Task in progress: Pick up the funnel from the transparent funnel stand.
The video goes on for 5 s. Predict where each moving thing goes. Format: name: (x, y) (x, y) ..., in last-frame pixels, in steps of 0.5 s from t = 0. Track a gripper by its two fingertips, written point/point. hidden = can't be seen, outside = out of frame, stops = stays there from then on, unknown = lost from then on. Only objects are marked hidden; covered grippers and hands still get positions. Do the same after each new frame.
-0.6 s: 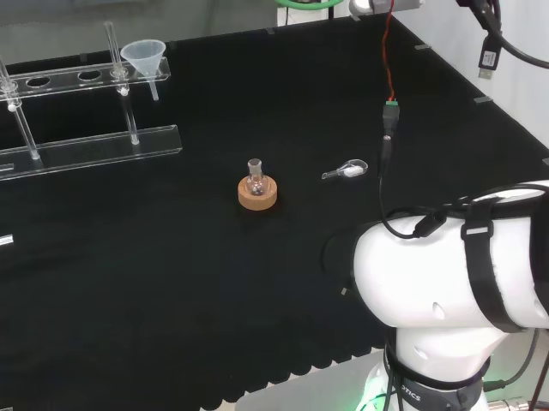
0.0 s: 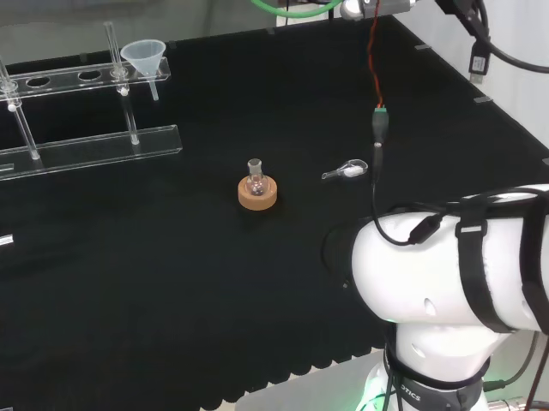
robot gripper: outside outside outside outside outside outside outside (113, 62)/(139, 26) (120, 62)/(146, 28) (125, 63)/(150, 30) (115, 67)/(139, 32)

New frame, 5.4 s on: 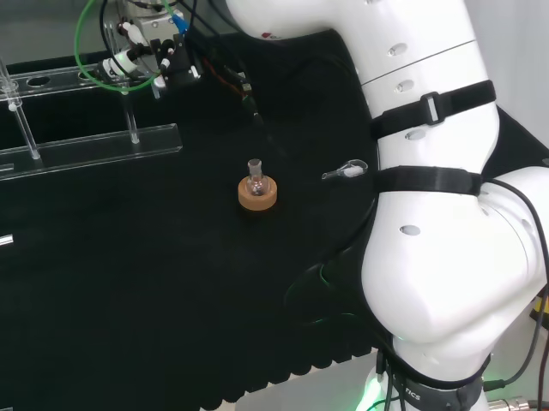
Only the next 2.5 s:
translucent plastic funnel: (146, 60) (145, 63) (148, 72) (150, 72) (150, 45) (156, 15)
transparent funnel stand: (84, 116) (85, 116) (89, 110) (102, 104) (105, 105) (107, 105)
robot gripper: (101, 72)/(126, 33) (103, 77)/(133, 41) (129, 80)/(148, 47) (123, 81)/(144, 45) (123, 57)/(146, 23) (125, 20)/(152, 0)

